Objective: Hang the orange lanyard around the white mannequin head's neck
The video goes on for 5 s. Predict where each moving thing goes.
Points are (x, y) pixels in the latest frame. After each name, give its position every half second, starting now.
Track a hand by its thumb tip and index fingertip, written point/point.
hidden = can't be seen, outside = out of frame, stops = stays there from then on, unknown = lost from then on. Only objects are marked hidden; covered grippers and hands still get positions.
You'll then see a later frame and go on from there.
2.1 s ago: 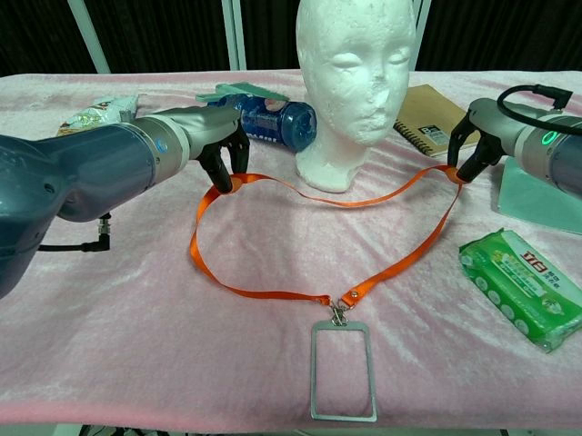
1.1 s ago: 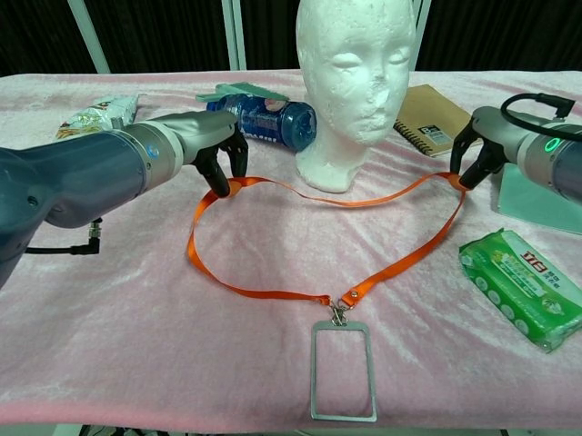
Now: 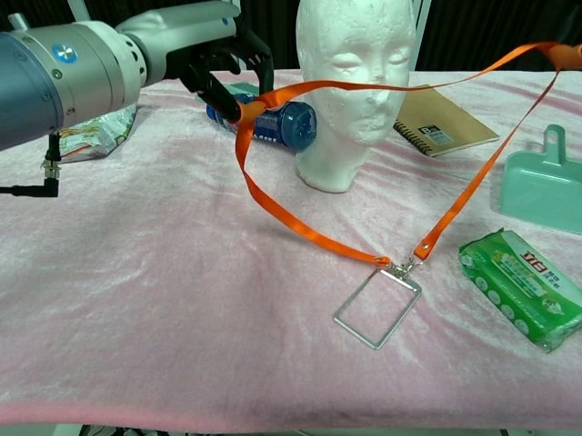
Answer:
orange lanyard with badge holder: (386, 189) (394, 118) (380, 98) (363, 92) (355, 88) (350, 96) (346, 105) (363, 144) stops
left robot hand: (263, 105)/(266, 97) (282, 15)/(286, 5) outside outside outside outside (255, 39)/(248, 32) (267, 54)/(254, 0) (247, 25)/(236, 0) (178, 4)/(168, 0) outside

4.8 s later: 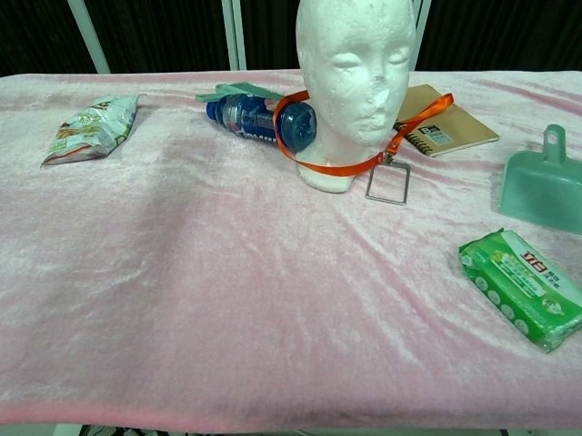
orange lanyard with badge holder: (363, 145) (363, 145) (363, 145) (363, 145) (363, 145) (364, 147) (364, 148) (364, 153) (366, 163) (375, 180) (376, 183)
right robot hand: outside (580, 180)/(551, 161) (499, 188)/(468, 173) (439, 194)/(410, 183) (420, 203)/(394, 197) (422, 206)/(397, 203) (419, 202)/(397, 205) (419, 209)/(399, 218) (420, 227)/(399, 240) (426, 252)/(413, 280) (432, 275)/(420, 307)

